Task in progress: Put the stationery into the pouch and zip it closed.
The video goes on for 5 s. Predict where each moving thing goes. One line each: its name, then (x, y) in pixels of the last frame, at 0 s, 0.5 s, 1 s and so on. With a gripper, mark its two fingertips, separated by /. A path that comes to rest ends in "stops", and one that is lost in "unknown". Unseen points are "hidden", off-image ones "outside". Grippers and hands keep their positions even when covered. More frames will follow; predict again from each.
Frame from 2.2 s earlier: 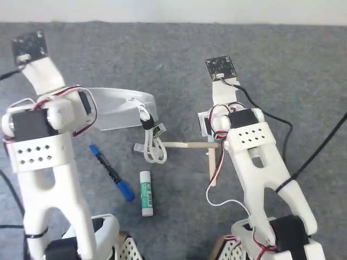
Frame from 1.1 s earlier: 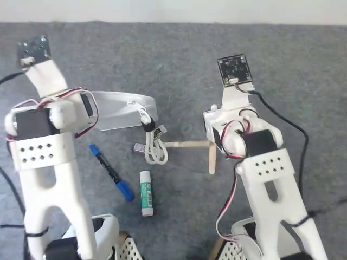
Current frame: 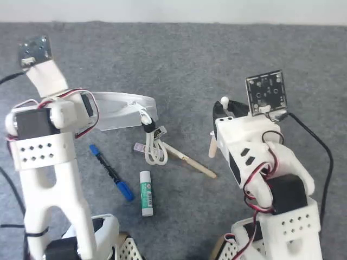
peach and white pen: (218, 128) (210, 131) (209, 122) (194, 120) (170, 117) (159, 104) (155, 89) (142, 92) (129, 85) (125, 91) (123, 96)
right gripper: (218, 102)/(229, 101) (208, 105)/(219, 103) (208, 97)/(219, 96) (189, 98)/(201, 94) (165, 99)/(179, 94) (155, 90)/(172, 84) (153, 79)/(172, 72) (140, 82)/(160, 74) (124, 76)/(141, 68) (120, 81)/(136, 74) (119, 88)/(133, 81)

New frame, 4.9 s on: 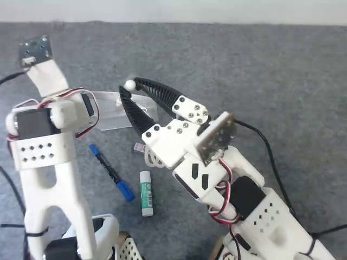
translucent zip pouch: (114, 110) (114, 110) (114, 110) (114, 109) (113, 108) (113, 108) (112, 110) (105, 111) (84, 106) (62, 111) (59, 112)
peach and white pen: (124, 95) (118, 100) (115, 103) (112, 106) (110, 108) (108, 110) (106, 112) (99, 113) (78, 109) (56, 115) (53, 115)
left gripper: (78, 110)/(81, 108) (78, 110)/(81, 108) (78, 110)/(81, 108) (78, 110)/(81, 108) (78, 110)/(81, 108) (77, 110)/(81, 108) (76, 110)/(79, 108) (70, 111)/(74, 109) (49, 114)/(53, 112) (32, 123)/(35, 120) (30, 124)/(32, 121)
right gripper: (120, 87)/(135, 80) (113, 92)/(125, 85) (109, 97)/(120, 90) (108, 97)/(118, 89) (107, 96)/(117, 86) (108, 98)/(118, 86) (117, 109)/(128, 96) (138, 126)/(149, 113) (160, 132)/(171, 120) (161, 140)/(171, 128) (157, 144)/(167, 132)

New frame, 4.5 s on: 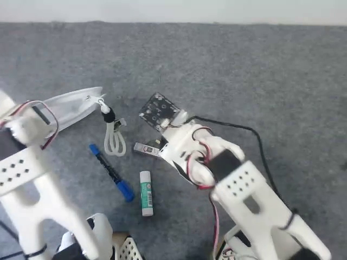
translucent zip pouch: (62, 111) (59, 112) (56, 112) (51, 114) (46, 116) (40, 119) (39, 119) (39, 119) (51, 115) (85, 103) (97, 103)
peach and white pen: (56, 115) (53, 115) (51, 116) (46, 118) (41, 120) (36, 123) (35, 123) (35, 123) (45, 120) (76, 109) (87, 109)
purple pencil lead case: (149, 150) (149, 150) (149, 150) hidden hidden hidden hidden hidden (165, 136) (178, 118) (188, 113)
left gripper: (32, 123)/(35, 120) (30, 124)/(32, 121) (28, 125)/(30, 122) (24, 127)/(26, 124) (19, 129)/(22, 127) (15, 132)/(18, 129) (14, 132)/(17, 129) (14, 132)/(17, 129) (24, 127)/(27, 124) (53, 110)/(56, 108) (63, 109)/(66, 107)
right gripper: (161, 140)/(171, 128) (157, 144)/(167, 132) (154, 149)/(162, 137) (150, 151)/(157, 139) (145, 151)/(151, 141) (141, 152)/(144, 144) (141, 150)/(145, 142) (145, 144)/(150, 137) (155, 131)/(162, 126) (171, 111)/(179, 108) (181, 105)/(191, 102)

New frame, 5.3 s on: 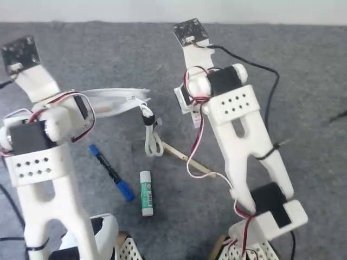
translucent zip pouch: (104, 103) (104, 104) (104, 105) (104, 105) (104, 105) (104, 105) (104, 106) (104, 107) (104, 110) (103, 112) (101, 113)
peach and white pen: (94, 109) (94, 110) (94, 110) (94, 110) (94, 110) (94, 111) (94, 111) (94, 112) (93, 114) (91, 115) (89, 115)
purple pencil lead case: (194, 110) (200, 106) (192, 100) (166, 96) (141, 89) (121, 86) (107, 90) (107, 96) (110, 104) (111, 110) (109, 112)
right gripper: (187, 102)/(197, 99) (192, 99)/(204, 96) (181, 94)/(196, 88) (153, 92)/(169, 84) (128, 86)/(143, 76) (108, 82)/(122, 73) (95, 86)/(107, 77) (94, 94)/(105, 85) (98, 104)/(108, 93) (108, 115)/(117, 103) (111, 117)/(122, 105)

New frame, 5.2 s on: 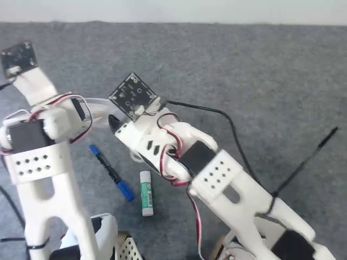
translucent zip pouch: (100, 112) (101, 112) (102, 112) (95, 113) (82, 113) (69, 114) (63, 115) (56, 116) (49, 117) stops
peach and white pen: (88, 115) (89, 115) (90, 115) (83, 116) (71, 117) (59, 118) (52, 119) (46, 120) (40, 121) stops
purple pencil lead case: (108, 112) (110, 113) (111, 113) (105, 114) (93, 114) (82, 115) (76, 116) (69, 117) (62, 118) stops
left gripper: (66, 112)/(69, 110) (67, 113)/(71, 111) (69, 114)/(72, 112) (63, 115)/(66, 113) (51, 117)/(55, 114) (40, 119)/(43, 116) (34, 121)/(37, 118) (28, 123)/(31, 120) (22, 125)/(24, 122) stops
right gripper: (110, 115)/(121, 104) (112, 118)/(123, 107) (114, 120)/(125, 109) (124, 126)/(135, 115) (140, 133)/(151, 123) (156, 141)/(167, 131) (152, 150)/(164, 141) (149, 159)/(162, 151) (146, 168)/(159, 161) (142, 172)/(155, 166) (140, 173)/(153, 168)

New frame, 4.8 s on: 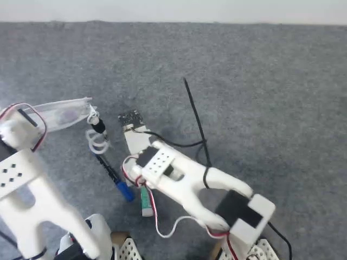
translucent zip pouch: (49, 116) (49, 116) (49, 116) (49, 116) (49, 116) (54, 114) (66, 113) stops
peach and white pen: (40, 121) (40, 121) (40, 121) (40, 121) (40, 121) (44, 118) (56, 117) stops
purple pencil lead case: (62, 116) (62, 116) (62, 116) (62, 116) (62, 116) (68, 114) (80, 114) stops
green and white glue stick: (146, 193) (145, 196) (144, 199) stops
left gripper: (22, 124)/(24, 121) (22, 124)/(24, 121) (22, 124)/(24, 121) (22, 124)/(24, 121) (22, 124)/(24, 121) (27, 122)/(30, 119) (38, 119)/(41, 116) stops
right gripper: (139, 174)/(153, 168) (141, 172)/(152, 167) (142, 169)/(151, 166) (143, 167)/(151, 165) (150, 148)/(157, 146) (155, 142)/(163, 140) (162, 147)/(170, 144) (172, 152)/(180, 149) (173, 154)/(183, 148) (162, 154)/(172, 144) (151, 154)/(162, 141)

